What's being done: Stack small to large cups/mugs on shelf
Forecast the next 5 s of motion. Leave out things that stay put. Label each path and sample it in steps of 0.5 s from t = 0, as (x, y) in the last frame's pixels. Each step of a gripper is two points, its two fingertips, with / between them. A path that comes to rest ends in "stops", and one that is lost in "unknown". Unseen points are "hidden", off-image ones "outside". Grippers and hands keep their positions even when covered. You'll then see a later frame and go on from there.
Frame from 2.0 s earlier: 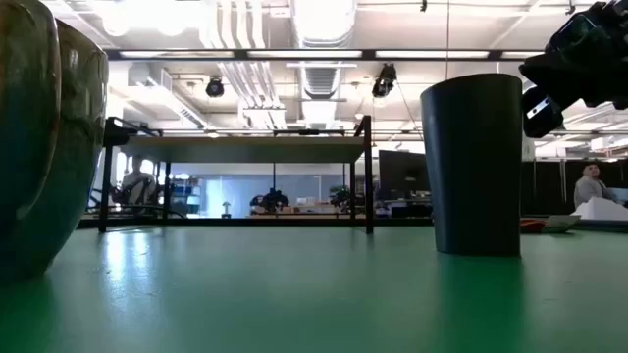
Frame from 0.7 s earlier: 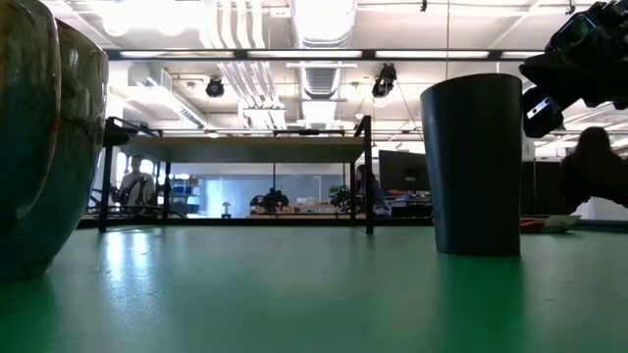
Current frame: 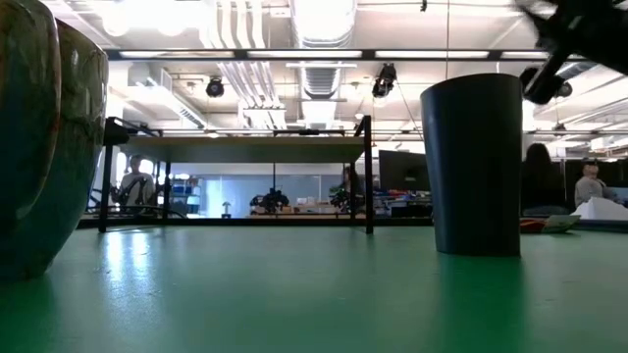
tall black cup: (473, 164) (473, 164) (473, 164) (473, 164) (473, 164) (471, 163) (467, 161) (477, 162) (360, 65) (316, 53) (326, 93)
robot's left gripper: (124, 152)/(122, 150) (124, 152)/(122, 150) (124, 152)/(122, 150) (124, 152)/(122, 150) (124, 152)/(122, 150) (124, 152)/(122, 150) (124, 152)/(122, 150) (124, 152)/(122, 150) (124, 152)/(122, 150) (124, 152)/(122, 150) (128, 132)/(127, 129)
robot's right gripper: (505, 7)/(503, 10) outside outside (475, 54)/(487, 71) (462, 111)/(477, 122) (447, 119)/(458, 127) (460, 126)/(476, 136) (476, 157)/(482, 158) (361, 54)/(361, 54) (331, 55)/(331, 55) (332, 75)/(332, 75)

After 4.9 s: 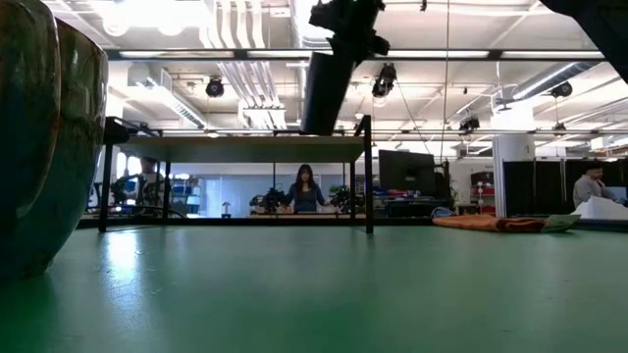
tall black cup: (327, 94) (324, 88) (325, 91) (328, 91) (325, 91) (315, 97) (310, 102) stops
robot's left gripper: (124, 149)/(123, 146) (135, 68)/(134, 64) outside (260, 52)/(261, 50) (288, 92)/(288, 90) (291, 118)/(292, 117) (290, 124)/(290, 123) (234, 99)/(235, 97) (149, 8)/(149, 3) outside outside
robot's right gripper: (336, 82)/(336, 82) (336, 79)/(336, 79) (339, 87)/(339, 87) (335, 81)/(335, 81) (330, 84)/(330, 84) (317, 99)/(318, 99) (312, 89)/(320, 93) (350, 35)/(358, 43) outside/(405, 8) outside (135, 31)/(136, 33)

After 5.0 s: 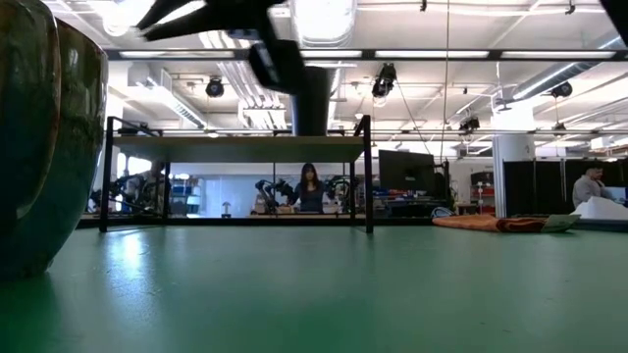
green glazed ceramic mug: (39, 139) (39, 139) (39, 139) (24, 137) (22, 132) (25, 129) (47, 135) (35, 135) (49, 140) (59, 143) (69, 146)
robot's left gripper: outside outside outside (33, 190)/(32, 187) outside outside outside outside outside outside outside
robot's right gripper: (135, 31)/(136, 33) (136, 93)/(137, 94) (118, 75)/(119, 76) (58, 46)/(60, 48) (114, 10)/(136, 32) (116, 19)/(159, 58) (140, 35)/(180, 69) (160, 46)/(202, 81) (155, 54)/(195, 85) (165, 74)/(201, 99) (160, 63)/(200, 92)

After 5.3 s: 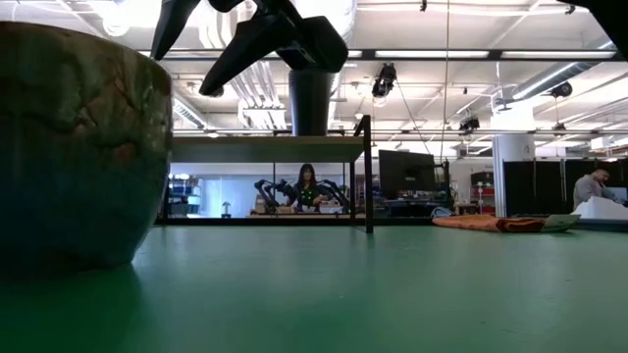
green glazed ceramic mug: (75, 147) (96, 153) (95, 149) (95, 152) (95, 152) (87, 157) (92, 159) (107, 162) (111, 163) (116, 163) (118, 164)
robot's left gripper: outside (6, 184)/outside outside outside outside outside outside (30, 157)/(26, 153) (22, 164)/(18, 160) (53, 179)/(50, 176) (31, 140)/(28, 135)
robot's right gripper: (161, 60)/(201, 90) (182, 76)/(220, 101) (204, 68)/(242, 92) (230, 47)/(269, 71) (172, 68)/(219, 97) (187, 102)/(224, 122) (197, 74)/(233, 96) (173, 72)/(209, 96) (165, 113)/(201, 134) (171, 122)/(204, 141) (175, 113)/(207, 132)

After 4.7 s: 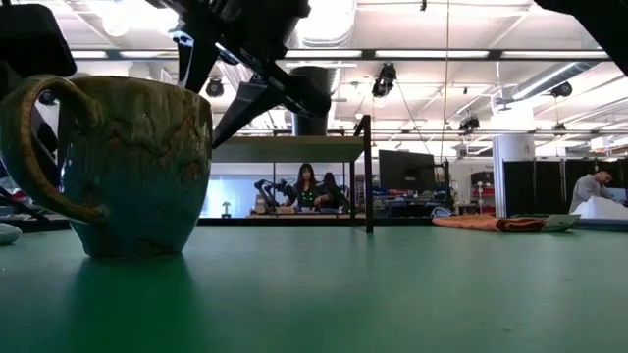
green glazed ceramic mug: (118, 164) (118, 164) (118, 164) (118, 164) (118, 164) (118, 164) (115, 163) (108, 160) (101, 157) (144, 138) (199, 113)
robot's left gripper: (60, 184)/(57, 181) (43, 75)/(39, 69) outside (153, 107)/(154, 104) (104, 94)/(108, 89) (111, 104)/(130, 86) (86, 135)/(107, 122) (84, 160)/(100, 154) (98, 173)/(104, 171) (140, 99)/(142, 98) (202, 68)/(203, 67)
robot's right gripper: (174, 124)/(206, 142) (184, 112)/(215, 130) (244, 10)/(266, 31) outside (369, 8)/(388, 16) (369, 8)/(387, 15) (368, 8)/(385, 15) (368, 8)/(385, 15) (368, 8)/(385, 14) outside (432, 31)/(449, 35)

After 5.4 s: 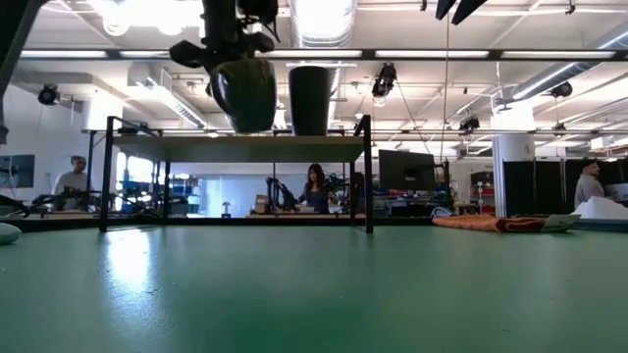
robot's left gripper: (224, 96)/(225, 96) (220, 98)/(222, 97) (216, 105)/(218, 105) (215, 105)/(222, 104) (210, 96)/(221, 94) (203, 47)/(212, 41) outside outside outside outside outside
robot's right gripper: (439, 21)/(453, 25) (455, 24)/(467, 28) (458, 31)/(470, 33) (457, 30)/(469, 32) (457, 30)/(469, 32) (452, 14)/(454, 20) outside outside outside outside outside

